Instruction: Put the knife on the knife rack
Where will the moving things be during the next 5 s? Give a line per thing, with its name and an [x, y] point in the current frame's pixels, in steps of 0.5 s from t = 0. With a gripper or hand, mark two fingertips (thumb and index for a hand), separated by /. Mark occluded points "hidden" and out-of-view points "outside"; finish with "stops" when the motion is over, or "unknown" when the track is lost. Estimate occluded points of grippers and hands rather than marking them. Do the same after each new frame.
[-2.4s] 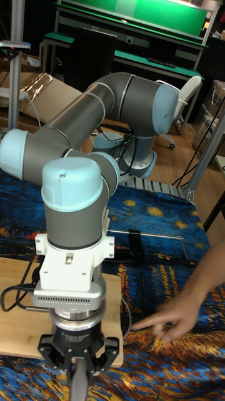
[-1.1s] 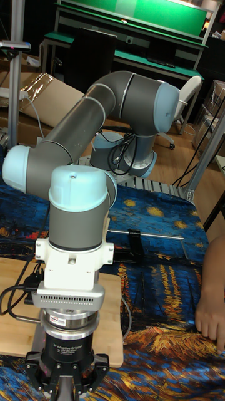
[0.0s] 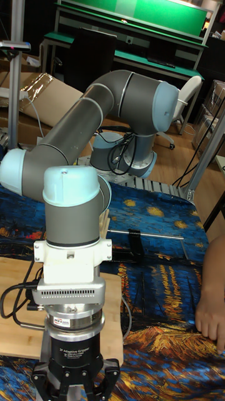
steel cleaver knife: [60, 374] [60, 374] [60, 374] [60, 374] [60, 374] [60, 374] [60, 374] [60, 374] [58, 374] [57, 374] [54, 375]
black two-finger gripper: [49, 400]/[97, 400] [49, 400]/[87, 400] [51, 379]/[82, 384] [53, 367]/[81, 372] [54, 362]/[83, 365] [54, 356]/[85, 357] [59, 365]/[87, 367] [61, 373]/[89, 376] [58, 375]/[85, 378] [54, 378]/[81, 380] [52, 380]/[76, 383]

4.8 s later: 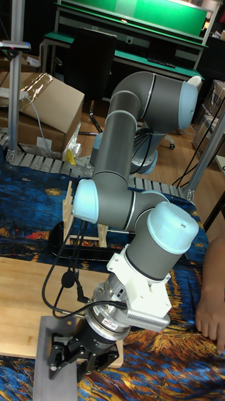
steel cleaver knife: [57, 374] [51, 375] [46, 376] [40, 377] [35, 378] [34, 377] [33, 376] [32, 376] [33, 374] [36, 371] [39, 365]
black two-finger gripper: [52, 379]/[79, 382] [51, 382]/[73, 384] [51, 385]/[69, 387] [51, 389]/[63, 390] [51, 392]/[58, 393] [48, 389]/[54, 390] [46, 387]/[50, 387] [39, 387]/[55, 388] [36, 389]/[55, 390] [38, 392]/[48, 391] [38, 384]/[44, 383]
human hand: [218, 335]/[220, 353] [218, 335]/[220, 353] [218, 335]/[220, 353] outside outside outside outside outside outside outside [197, 361]/[177, 376]

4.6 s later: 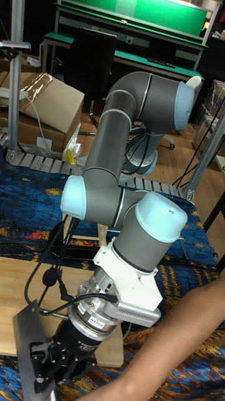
steel cleaver knife: [37, 370] [40, 364] [54, 354] [70, 343] [87, 332] [91, 317] [93, 301] [96, 287] [100, 276] [105, 264] [108, 252]
black two-finger gripper: [38, 393]/[47, 391] [38, 382]/[44, 381] [51, 364]/[56, 363] [67, 344]/[72, 342] [83, 324]/[88, 322] [88, 308]/[93, 307] [90, 294]/[95, 293] [93, 280]/[98, 280] [98, 269]/[102, 269] [102, 259]/[107, 259] [106, 247]/[110, 247]
human hand: outside [197, 361]/[177, 376] [202, 351]/[185, 366] [208, 339]/[195, 353] [214, 327]/[206, 341] outside outside outside outside outside outside

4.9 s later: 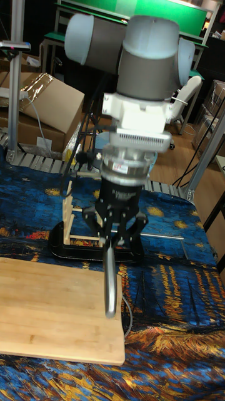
steel cleaver knife: [109, 255] [107, 239] [106, 222] [105, 210] [103, 197] [103, 187] [107, 179] [109, 177] [110, 181] [111, 184] [109, 186]
black two-finger gripper: [106, 250]/[111, 250] [104, 235]/[109, 235] [102, 221]/[107, 220] [101, 211]/[106, 211] [101, 202]/[105, 201] [103, 194]/[107, 192] [109, 185]/[113, 184] [113, 184]/[116, 183] [115, 190]/[118, 188] [117, 194]/[119, 192] [119, 195]/[120, 193]

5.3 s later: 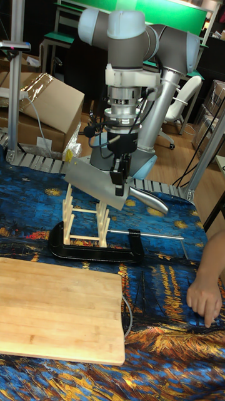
steel cleaver knife: [109, 187] [102, 186] [96, 185] [98, 186] [104, 186] [110, 186] [106, 184] [101, 182] [97, 179] [98, 183] [100, 187]
black two-finger gripper: [119, 196]/[120, 193] [113, 196]/[114, 194] [106, 197]/[107, 194] [110, 196]/[111, 194] [116, 195]/[117, 193] [123, 194]/[123, 192] [119, 192]/[119, 190] [115, 191]/[115, 189] [111, 189]/[111, 187] [112, 193]/[113, 191] [113, 197]/[114, 195]
human hand: [214, 316]/[208, 327] [214, 316]/[208, 327] [214, 316]/[208, 327] [214, 316]/[208, 327] [214, 316]/[208, 327] [214, 316]/[208, 327] [198, 292]/[192, 297] [181, 268]/[177, 267] [164, 245]/[161, 237] [164, 247]/[158, 238] [165, 249]/[154, 240]

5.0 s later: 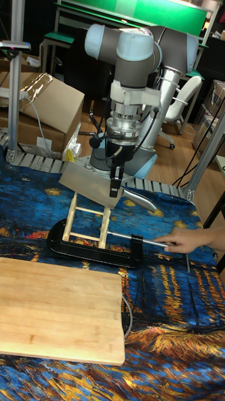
steel cleaver knife: [100, 187] [102, 194] [104, 201] [104, 206] [103, 211] [103, 218] [94, 221] [85, 224] [82, 224] [80, 224] [79, 223]
wooden peg knife rack: [89, 217] [89, 217] [89, 217] [89, 217] [89, 217] [89, 217] [80, 217] [71, 216] [68, 216] stops
black C-clamp with steel screw: [107, 248] [107, 248] [107, 248] [107, 248] [107, 248] [107, 248] [99, 247] [91, 246] [89, 246] stops
black two-finger gripper: [113, 197]/[114, 195] [116, 203]/[116, 201] [117, 209]/[118, 207] [116, 214]/[117, 212] [116, 219]/[116, 217] [114, 225]/[115, 222] [106, 224]/[106, 219] [98, 223]/[97, 215] [92, 221]/[92, 212] [87, 218]/[88, 209] [85, 213]/[87, 205]
human hand: [165, 249]/[154, 240] [165, 249]/[154, 240] [169, 253]/[158, 245] [190, 270]/[179, 268] [201, 287]/[191, 288] [207, 312]/[202, 316] stops

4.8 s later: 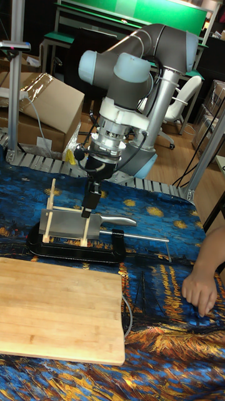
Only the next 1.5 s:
black two-finger gripper: [85, 217]/[86, 208] [84, 206]/[88, 200] [84, 195]/[90, 192] [83, 188]/[91, 187]

